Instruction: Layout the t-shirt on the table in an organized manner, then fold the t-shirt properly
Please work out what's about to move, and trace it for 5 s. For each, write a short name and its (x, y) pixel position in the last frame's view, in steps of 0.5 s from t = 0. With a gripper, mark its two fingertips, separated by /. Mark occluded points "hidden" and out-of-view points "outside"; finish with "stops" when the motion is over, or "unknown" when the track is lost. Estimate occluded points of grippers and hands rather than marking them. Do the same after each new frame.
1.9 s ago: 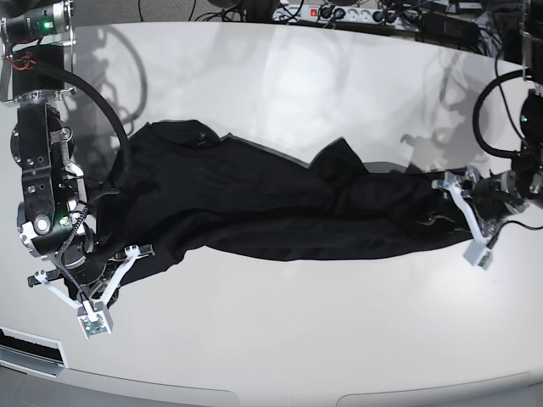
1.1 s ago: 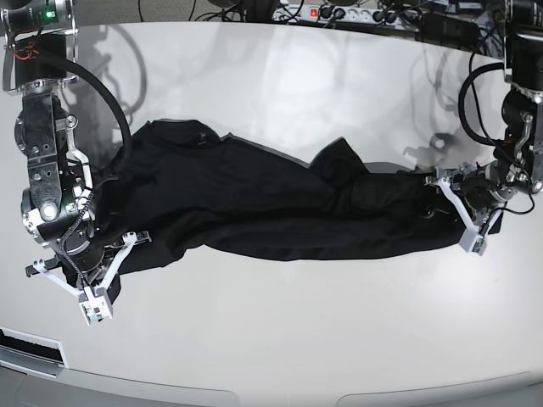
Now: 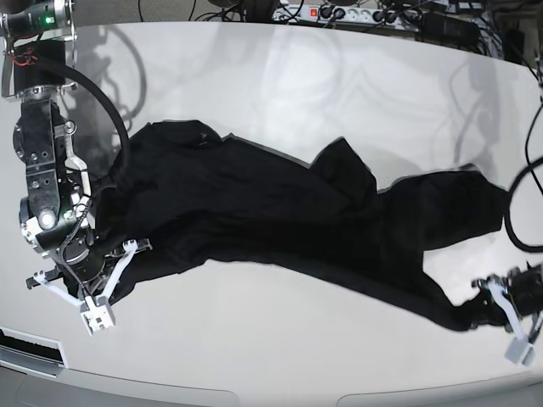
black t-shirt: (275, 214) (267, 257) (219, 337) (198, 353) (220, 301) (225, 259) (198, 322) (255, 356) (281, 316) (293, 261) (281, 269)
robot's left gripper: (468, 314)/(467, 314) (473, 350)/(471, 349) outside outside (440, 388)/(438, 387) (405, 234)/(404, 233) (427, 324)/(426, 323) outside (444, 278)/(443, 277) (438, 227)/(437, 226) outside
robot's right gripper: (110, 300)/(108, 300) (84, 380)/(82, 381) outside outside (62, 332)/(61, 334) (120, 168)/(119, 170) (71, 309)/(69, 310) (36, 373)/(34, 374) (112, 242)/(111, 243) (122, 215)/(120, 216) outside

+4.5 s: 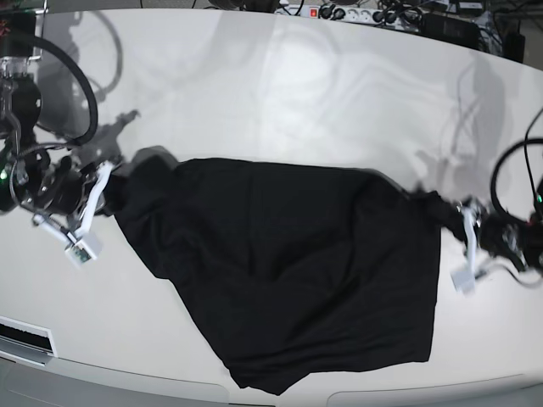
black t-shirt: (293, 261) (281, 269) (269, 277) (258, 272) (250, 247) (264, 238) (270, 230) (270, 224) (270, 224) (260, 233) (250, 232)
robot's left gripper: (438, 227)/(437, 226) outside (476, 373)/(475, 372) (458, 240)/(457, 239) (454, 192)/(453, 191) (501, 179)/(501, 179) (479, 172)/(478, 171) (477, 175)/(476, 175) (477, 176)/(476, 175) (479, 182)/(478, 182) (489, 245)/(488, 245)
robot's right gripper: (122, 215)/(120, 216) outside (60, 306)/(59, 307) (84, 206)/(83, 207) (93, 121)/(92, 122) (113, 129)/(111, 130) (121, 89)/(102, 110) (112, 138)/(88, 140) (113, 130)/(97, 122) (117, 122)/(116, 122) (88, 153)/(87, 154)

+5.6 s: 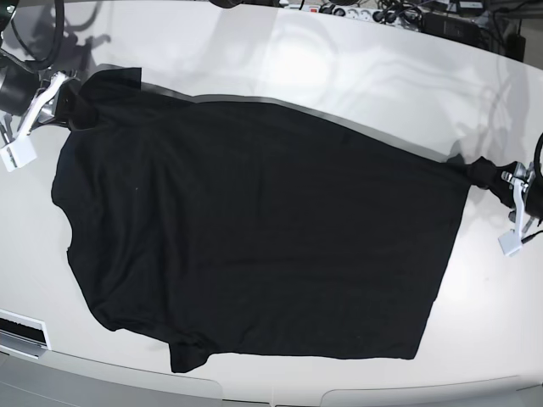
black t-shirt: (244, 222) (253, 212) (265, 178) (270, 163) (274, 149) (271, 151) (267, 162) (264, 173) (264, 177) stops
robot's left gripper: (478, 180)/(477, 179) (498, 151)/(497, 151) (508, 101)/(507, 100) (512, 63)/(512, 62) (507, 65)/(506, 63) (502, 77)/(502, 75) (491, 118)/(490, 116) (494, 134)/(493, 133) (489, 170)/(488, 168) (478, 173)/(477, 171) (478, 175)/(477, 173)
robot's right gripper: (95, 127)/(94, 128) (98, 91)/(96, 92) (101, 74)/(99, 74) (105, 28)/(103, 29) (105, 34)/(103, 35) (103, 70)/(101, 70) (92, 103)/(90, 104) (92, 118)/(91, 118) (93, 132)/(92, 132) (94, 131)/(93, 131) (101, 143)/(99, 143)

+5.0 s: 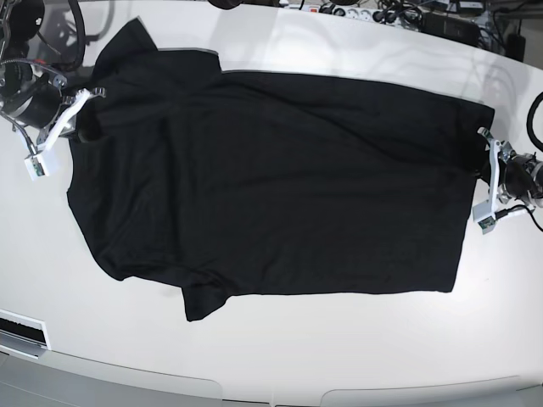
robot's left gripper: (478, 175)/(477, 173) (486, 182)/(485, 180) (504, 202)/(484, 178) (501, 201)/(482, 178) (501, 201)/(481, 178) (502, 200)/(482, 177) (503, 199)/(483, 176) (500, 198)/(480, 175) (501, 197)/(482, 174) (511, 197)/(493, 175) (488, 182)/(487, 182)
robot's right gripper: (101, 143)/(99, 143) (94, 144)/(92, 145) (84, 168)/(60, 173) (118, 94)/(96, 97) (117, 74)/(97, 68) (136, 80)/(135, 80) (135, 119)/(134, 119) (155, 162)/(153, 162) (126, 180)/(124, 180) (108, 222)/(73, 217) (95, 167)/(94, 167)

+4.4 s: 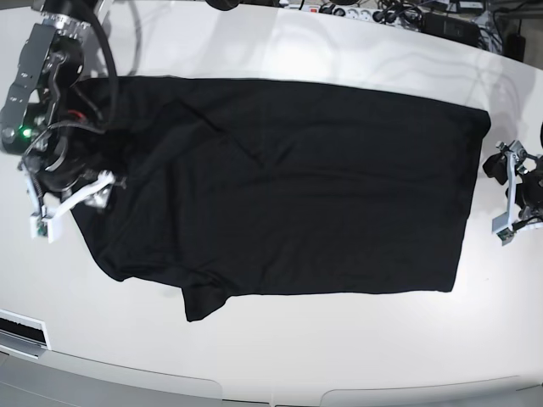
black t-shirt: (266, 187) (266, 187) (266, 187) (267, 189) (261, 169) (263, 130) (263, 121) (263, 116) stops
robot's left gripper: (514, 200)/(495, 176) (497, 184)/(496, 184) (434, 134)/(433, 133) (429, 122)/(429, 122) (422, 87)/(421, 87) (438, 38)/(438, 38) (447, 42)/(447, 42) (449, 52)/(449, 51) (442, 70)/(442, 69) (495, 222)/(495, 222) (506, 194)/(490, 202)
robot's right gripper: (116, 214)/(81, 210) (86, 180)/(85, 180) (126, 133)/(125, 133) (130, 137)/(129, 138) (129, 88)/(128, 89) (128, 58)/(127, 58) (127, 44)/(126, 45) (128, 35)/(127, 35) (124, 79)/(119, 81) (124, 104)/(114, 109) (128, 110)/(110, 118)

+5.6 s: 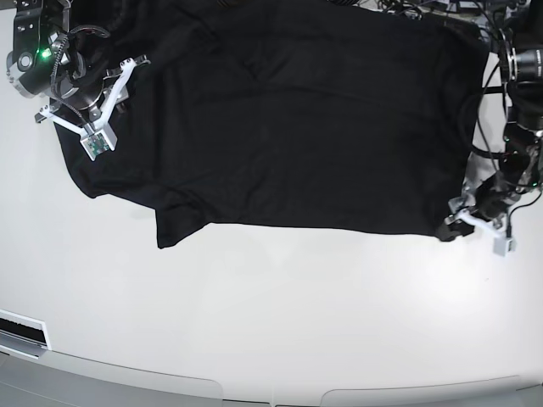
black t-shirt: (263, 113) (262, 113) (266, 114) (266, 114) (266, 114) (266, 126) (264, 149) (263, 140) (263, 130) (261, 125) (260, 120)
robot's left gripper: (463, 223)/(444, 229) (432, 227)/(430, 227) (441, 226)/(439, 226) (439, 226)/(438, 226) (439, 226)/(438, 226) (448, 238)/(446, 238) (449, 264)/(447, 264) (428, 242)/(426, 242) (429, 234)/(427, 234) (429, 223)/(428, 223) (434, 212)/(433, 212)
robot's right gripper: (128, 112)/(110, 120) (118, 148)/(99, 153) (90, 226)/(70, 218) (120, 221)/(106, 212) (128, 197)/(116, 198) (101, 229)/(99, 229) (93, 256)/(91, 257) (103, 213)/(102, 213) (94, 209)/(92, 210) (93, 196)/(91, 197) (87, 189)/(86, 190)

